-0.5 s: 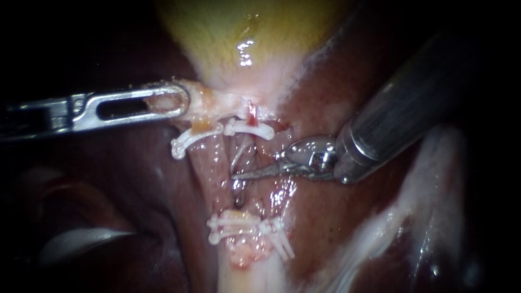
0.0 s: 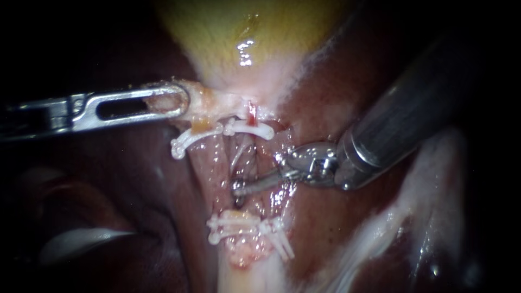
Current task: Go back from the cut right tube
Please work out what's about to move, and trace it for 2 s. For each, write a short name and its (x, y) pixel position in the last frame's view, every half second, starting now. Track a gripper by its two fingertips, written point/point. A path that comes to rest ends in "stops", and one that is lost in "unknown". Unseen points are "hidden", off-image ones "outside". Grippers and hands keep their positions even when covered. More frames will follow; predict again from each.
clipped gallbladder-side tube stump: (197, 107) (197, 107) (197, 107) (199, 106) (220, 110)
left gripper: (189, 98)/(187, 104) (189, 98)/(187, 104) (189, 98)/(187, 104) (191, 97)/(190, 103) (222, 99)/(221, 106)
right gripper: (234, 187)/(235, 194) (239, 173)/(242, 206) (283, 142)/(287, 186) (313, 144)/(317, 188) (315, 146)/(319, 190)

